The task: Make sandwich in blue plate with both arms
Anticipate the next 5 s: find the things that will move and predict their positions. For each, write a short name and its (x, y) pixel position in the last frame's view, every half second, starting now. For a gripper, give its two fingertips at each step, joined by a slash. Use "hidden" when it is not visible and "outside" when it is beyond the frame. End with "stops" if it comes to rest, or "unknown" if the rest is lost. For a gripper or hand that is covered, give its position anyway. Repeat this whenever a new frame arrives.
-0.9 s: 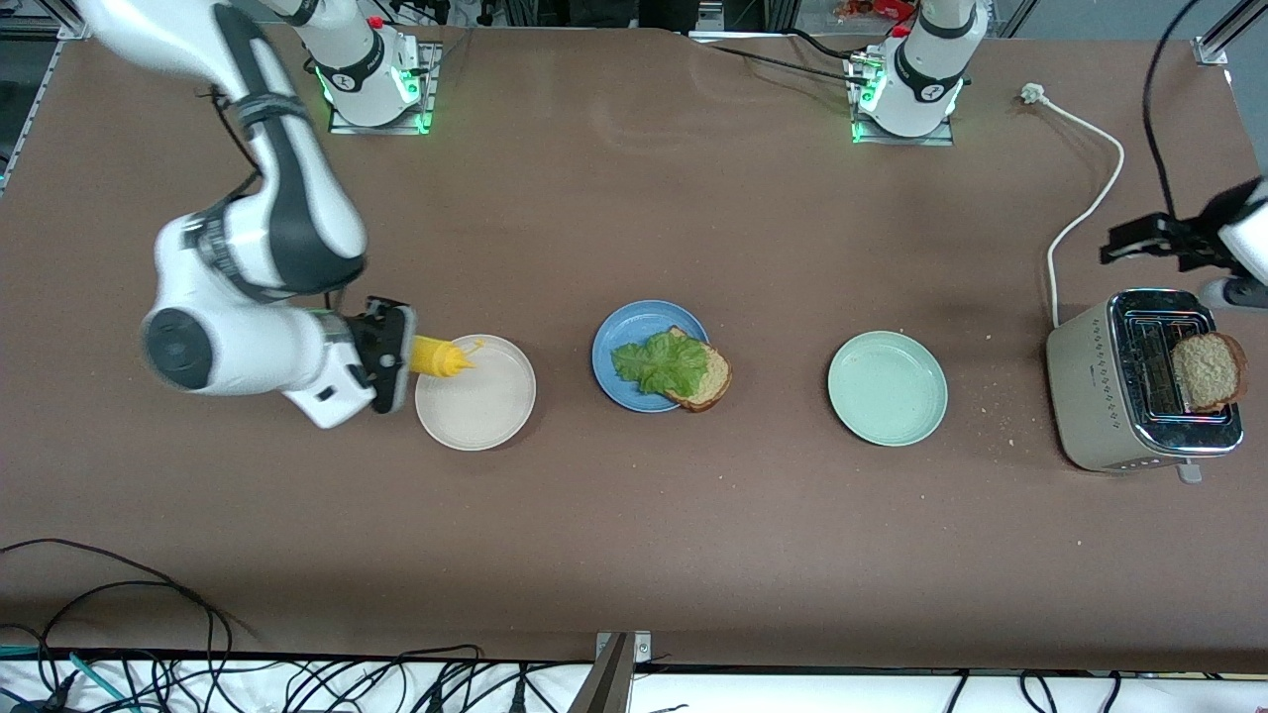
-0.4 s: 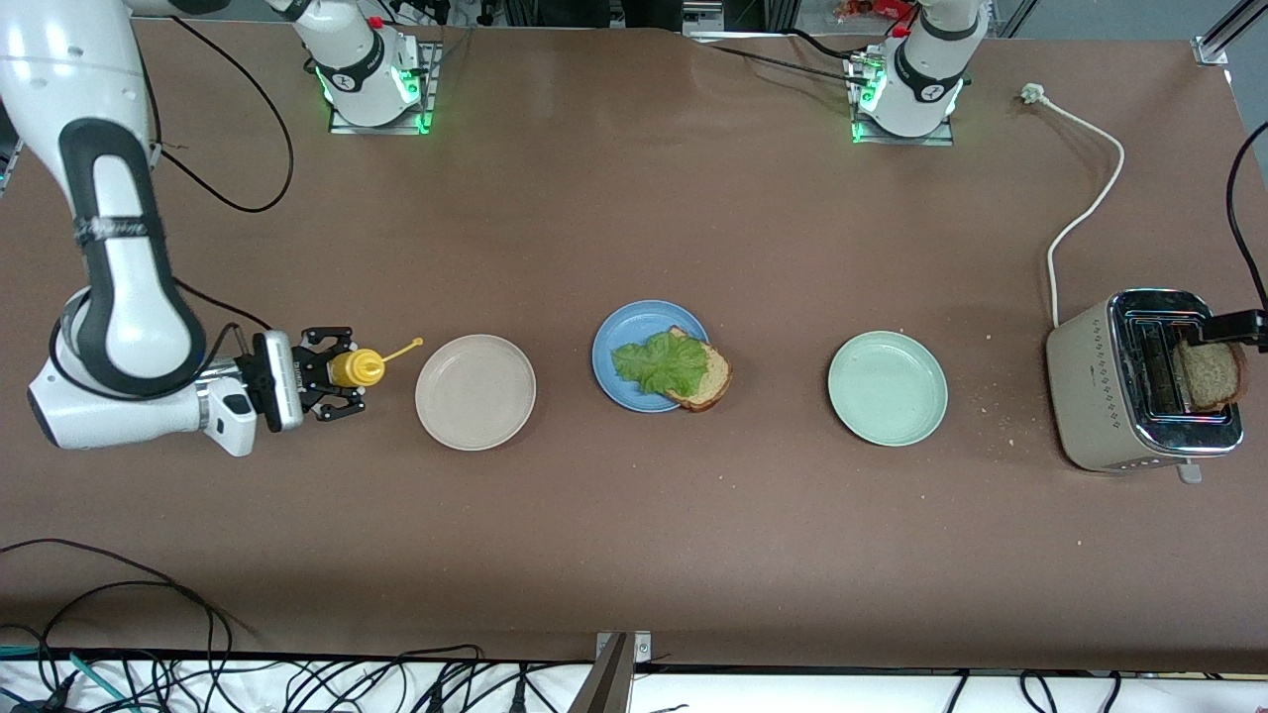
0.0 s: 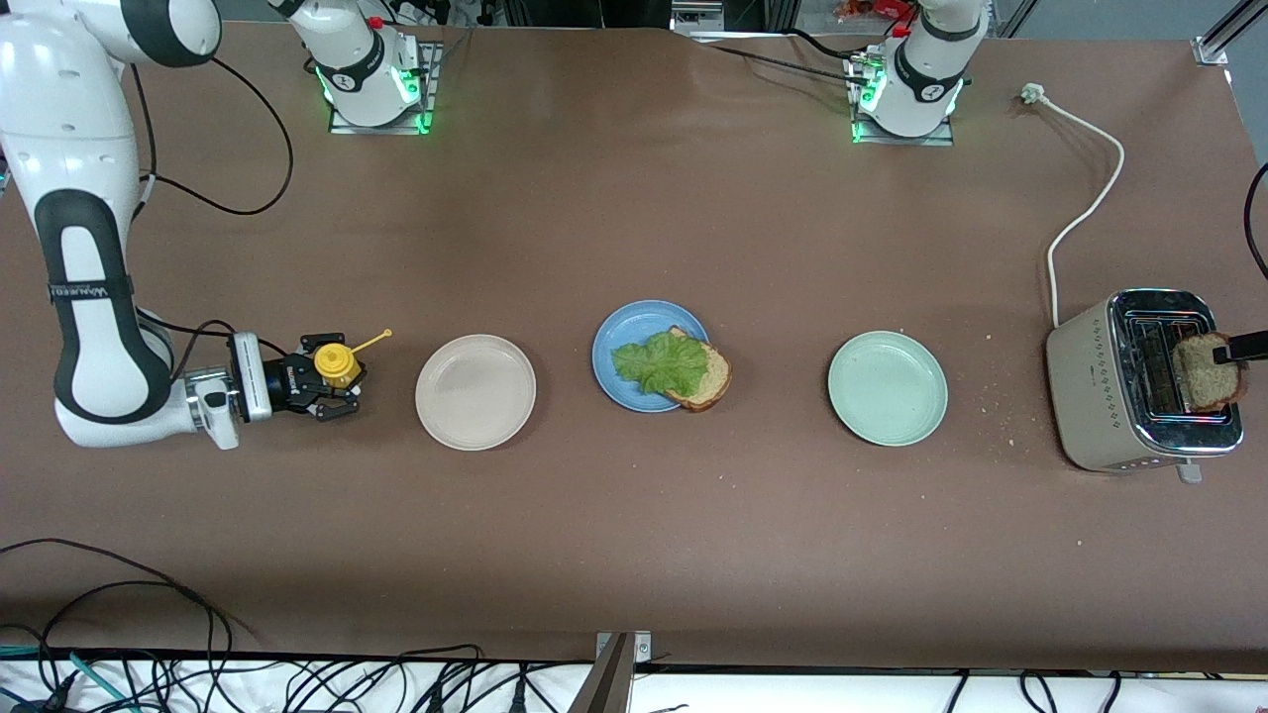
yellow mustard bottle: (337, 364) (358, 368) (372, 372) stops
bread slice: (1209, 370) (1209, 370) (1207, 367) (1125, 341) (1040, 314) (916, 278) (762, 298) (672, 324) (656, 341) (661, 344) (666, 345)
robot's left gripper: (1217, 356)/outside (1199, 364)/(1240, 365) (1215, 360)/(1222, 359) (1231, 325)/(1236, 325) (1138, 305)/(1144, 307) (940, 266)/(946, 268) (784, 294)/(788, 296) (684, 321)/(686, 323) (673, 336)/(682, 344) (693, 344)/(720, 371) (751, 330)/(781, 365)
robot's right gripper: (376, 369)/(375, 365) (401, 376)/(400, 371) (417, 375)/(416, 372) (409, 391)/(407, 366) (391, 407)/(386, 356) (349, 400)/(344, 350) (290, 402)/(284, 349) (209, 395)/(214, 335) (185, 362)/(214, 304) (163, 327)/(216, 287) (181, 295)/(250, 281)

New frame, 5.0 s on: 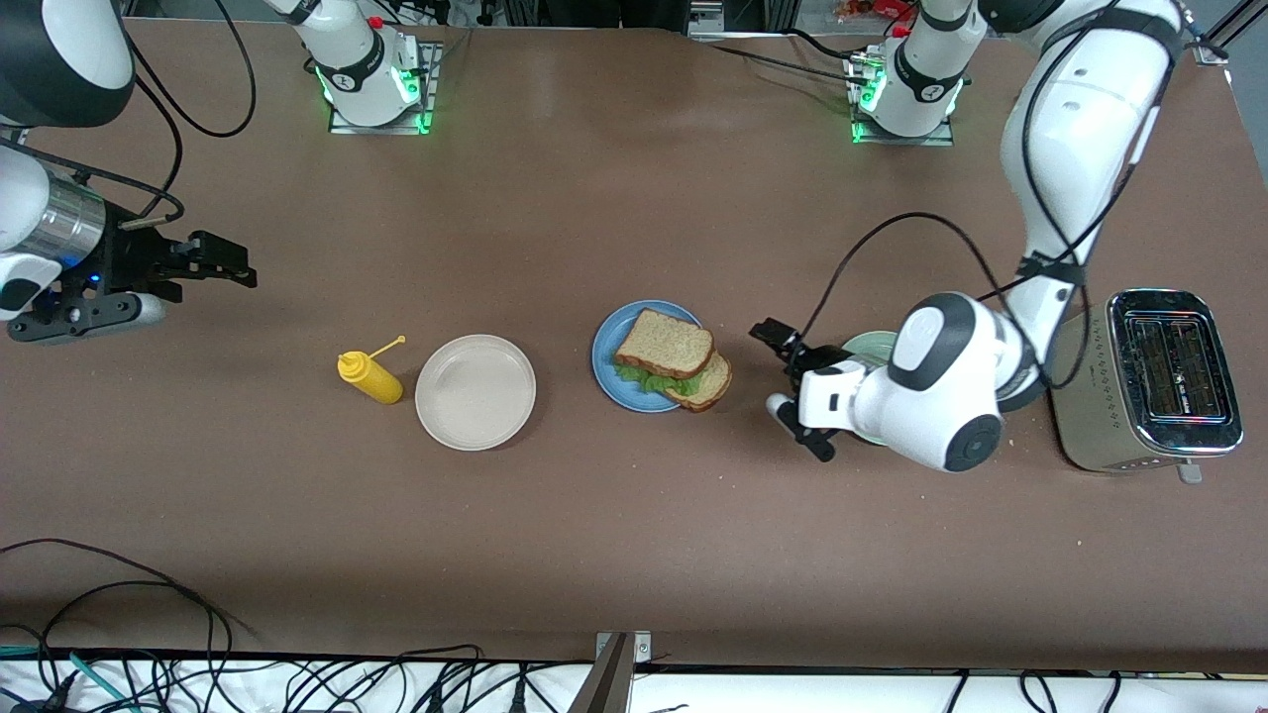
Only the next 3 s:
robot's left gripper: (755, 329)/(785, 364) (850, 304)/(896, 347) (954, 286)/(1020, 324) (1007, 273)/(1087, 300) (998, 237)/(1076, 260) stops
robot's right gripper: (180, 295)/(249, 281) (116, 296)/(188, 288) (96, 283)/(170, 276) (84, 281)/(166, 275) (97, 279)/(179, 271) (84, 273)/(168, 265) (66, 271)/(153, 263)

